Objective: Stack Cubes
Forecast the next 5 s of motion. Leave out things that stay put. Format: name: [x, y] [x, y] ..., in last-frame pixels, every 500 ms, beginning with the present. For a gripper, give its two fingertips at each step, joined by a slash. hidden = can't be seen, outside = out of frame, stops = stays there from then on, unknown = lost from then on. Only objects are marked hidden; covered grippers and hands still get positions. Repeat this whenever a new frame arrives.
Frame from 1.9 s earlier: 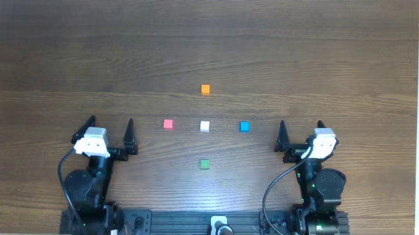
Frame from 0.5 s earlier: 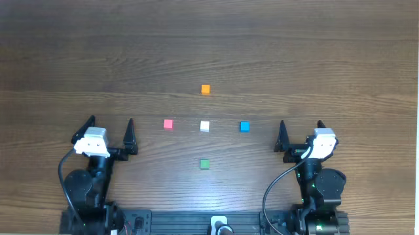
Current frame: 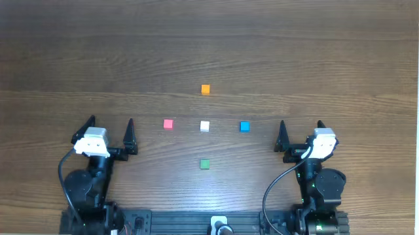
robot's left gripper: [97, 117]/[132, 119] [103, 118]/[136, 121] [121, 107]/[149, 105] [150, 123]/[179, 123] [157, 118]/[185, 119] [160, 122]/[180, 122] [162, 123]/[177, 123] [165, 124]/[174, 124] [169, 124]/[175, 124] [202, 109]/[208, 109] [205, 120]/[211, 120]

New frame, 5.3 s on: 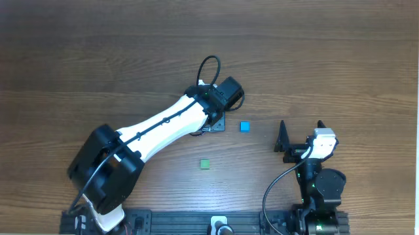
robot's left gripper: [204, 121]/[210, 121] [205, 120]/[211, 120] [205, 122]/[211, 122] [204, 123]/[210, 123] [205, 122]/[211, 122] [204, 122]/[211, 122] [201, 122]/[215, 122] [197, 95]/[223, 93] [199, 83]/[221, 82] [202, 85]/[220, 84] [201, 88]/[217, 87]

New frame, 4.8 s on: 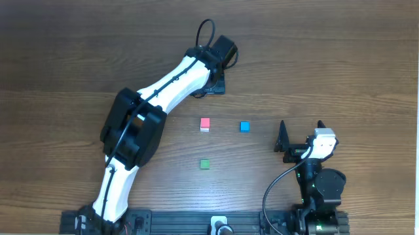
robot's left gripper: [200, 87]/[217, 86] [201, 89]/[216, 88] [201, 90]/[212, 89] [204, 90]/[210, 89] [211, 86]/[218, 85] [207, 113]/[214, 113] [206, 116]/[212, 115] [206, 119]/[212, 118] [205, 120]/[212, 119] stops

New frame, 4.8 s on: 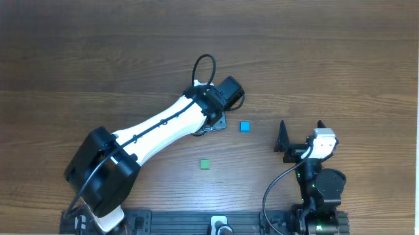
robot's left gripper: [204, 120]/[212, 119] [199, 121]/[217, 118] [167, 82]/[197, 71] [86, 68]/[119, 53] [92, 104]/[128, 105] [101, 113]/[136, 116] [104, 117]/[138, 120] stops
robot's right gripper: [285, 121]/[320, 121] [285, 121]/[320, 121] [285, 121]/[320, 121] [285, 121]/[320, 121] [285, 121]/[320, 121] [285, 121]/[320, 121] [285, 121]/[320, 121] [285, 121]/[320, 121] [286, 121]/[320, 121] [265, 115]/[295, 109] [214, 133]/[241, 126]

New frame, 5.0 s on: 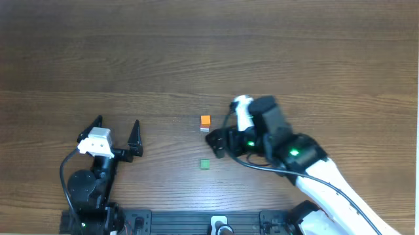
robot's right gripper: [214, 133]/[241, 126] [192, 160]/[223, 155] [194, 166]/[224, 165] [197, 164]/[223, 165] [198, 164]/[218, 165] [199, 165]/[217, 165] [200, 165]/[214, 165] [202, 165]/[212, 165] [205, 165]/[209, 165] [201, 135]/[206, 135] [208, 115]/[213, 115]

